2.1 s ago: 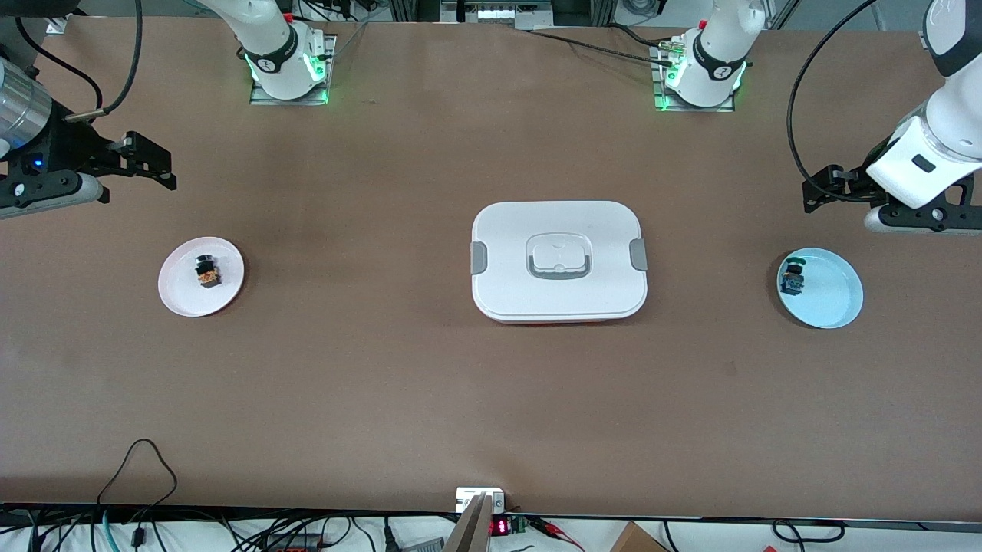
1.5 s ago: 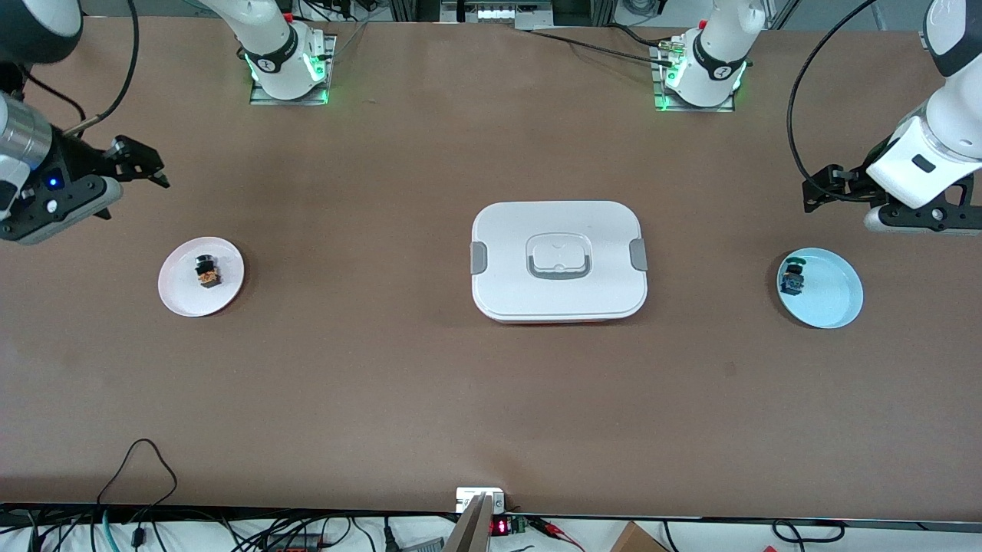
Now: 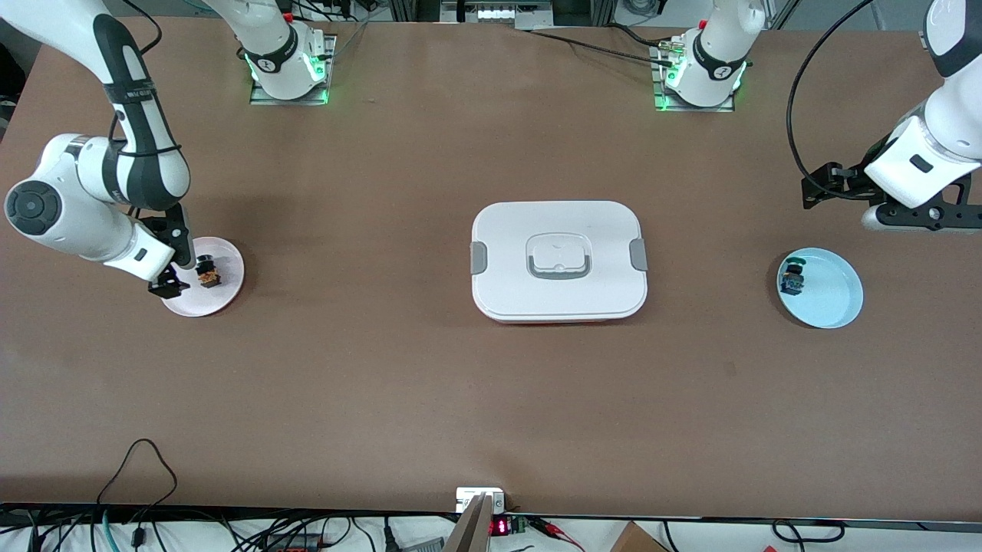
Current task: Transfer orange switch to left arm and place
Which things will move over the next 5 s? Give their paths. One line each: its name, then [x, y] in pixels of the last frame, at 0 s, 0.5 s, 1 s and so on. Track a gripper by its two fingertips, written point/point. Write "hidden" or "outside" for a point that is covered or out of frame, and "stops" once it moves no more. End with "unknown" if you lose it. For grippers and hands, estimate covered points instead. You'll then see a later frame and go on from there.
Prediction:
orange and black switch: [207, 271] [207, 271] [207, 271] [207, 271] [207, 271] [209, 271] [217, 270] [266, 263] [315, 255] [369, 245] [442, 228]
robot's left gripper: [807, 203]/[868, 205] [807, 203]/[868, 205] [807, 202]/[868, 204] [807, 201]/[868, 203] [808, 201]/[868, 203] [808, 201]/[868, 203] [807, 201]/[868, 203] [807, 200]/[867, 201] [806, 199]/[867, 201] [800, 182]/[859, 184] [730, 149]/[771, 159]
robot's right gripper: [181, 288]/[174, 248] [198, 297]/[185, 260] [200, 294]/[187, 258] [208, 288]/[197, 253] [211, 287]/[201, 252] [209, 286]/[201, 255] [215, 287]/[209, 260] [232, 289]/[225, 260] [303, 278]/[297, 245] [376, 263]/[371, 226] [447, 247]/[445, 205]

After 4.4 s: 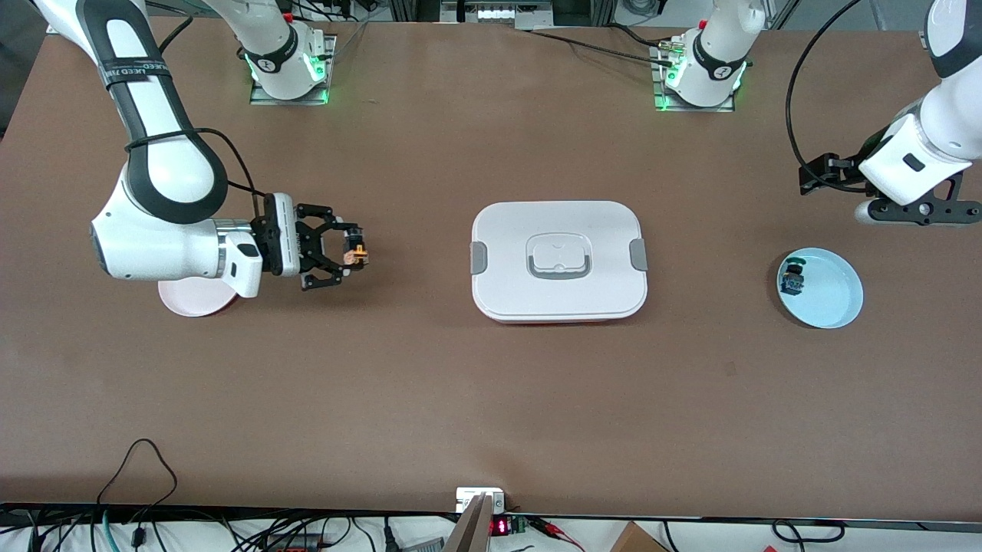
orange and black switch: [354, 248] [428, 232] [503, 218] [551, 215] [558, 219] [558, 219] [559, 221] [560, 224] [560, 224] [568, 229] [597, 241]
robot's left gripper: [804, 188]/[863, 190] [743, 153]/[788, 161] [687, 154]/[706, 168] [661, 176]/[656, 195] [603, 213]/[599, 233] [575, 220]/[571, 243] [542, 214]/[540, 228] [540, 214]/[538, 225] [540, 214]/[538, 224] [546, 218]/[544, 229] [577, 233]/[577, 243]
robot's right gripper: [363, 266]/[358, 230] [435, 248]/[432, 207] [522, 236]/[524, 191] [557, 239]/[562, 195] [562, 243]/[567, 200] [563, 243]/[568, 200] [563, 243]/[568, 200] [565, 242]/[570, 199] [565, 242]/[570, 199] [542, 265]/[551, 208] [491, 286]/[498, 224]

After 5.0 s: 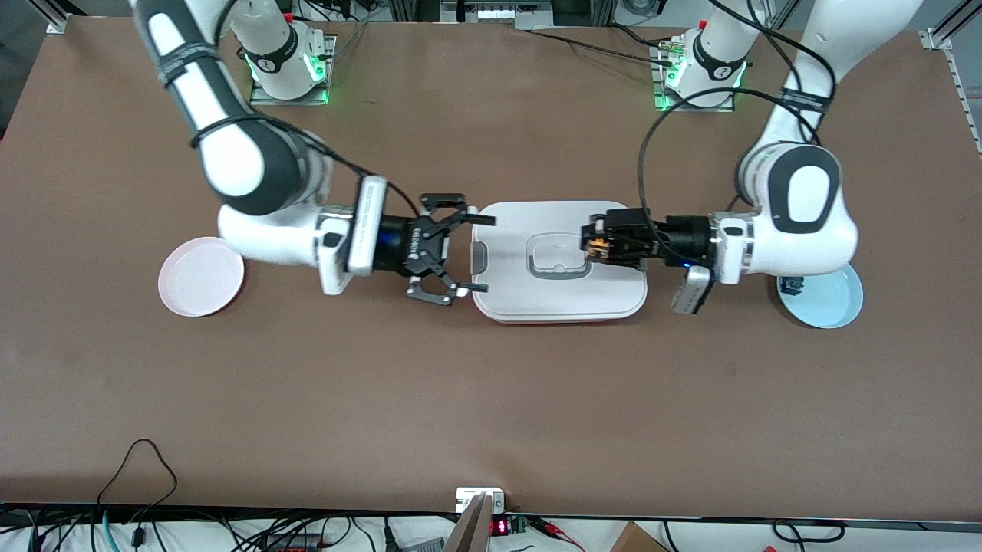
orange and black switch: [595, 241] [682, 252] hidden hidden hidden hidden [836, 294] stops
robot's left gripper: [575, 232]/[575, 242] [661, 241]/[665, 251] [751, 244]/[760, 254] [808, 263]/[813, 272] [848, 287]/[852, 297] [842, 297]/[843, 307] [845, 287]/[846, 310] [846, 274]/[846, 314] [875, 252]/[884, 297] [853, 223]/[882, 257] [841, 210]/[892, 230]
robot's right gripper: [493, 286]/[500, 224] [371, 274]/[365, 210] [272, 240]/[273, 173] [194, 212]/[228, 157] [163, 208]/[218, 177] [103, 235]/[164, 214] [105, 228]/[166, 217] [99, 236]/[162, 225] [103, 239]/[166, 228] [114, 240]/[176, 228] [117, 242]/[179, 230]

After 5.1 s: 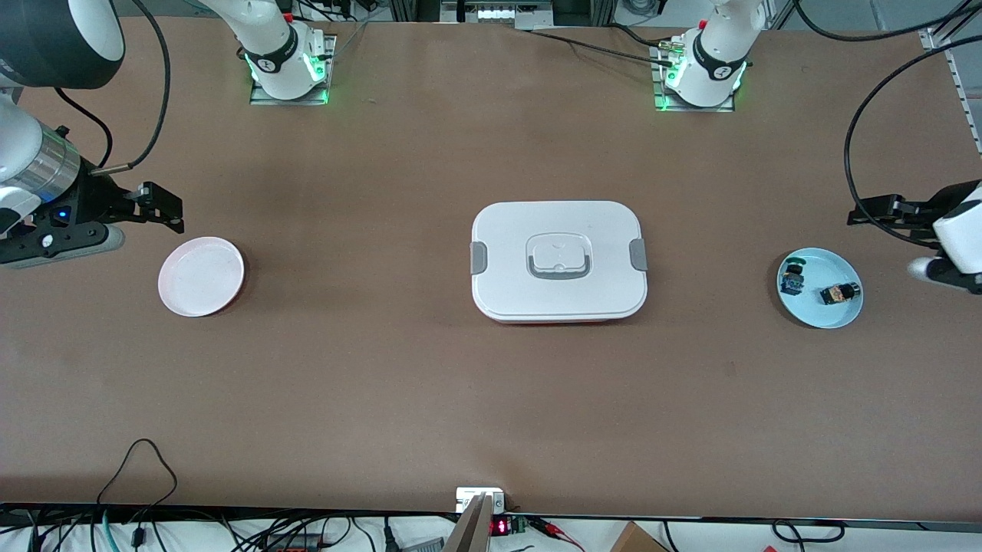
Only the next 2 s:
robot's left gripper: [852, 218]/[909, 232] [846, 239]/[908, 239] [835, 226]/[895, 229] [835, 228]/[895, 230] [830, 221]/[889, 224]

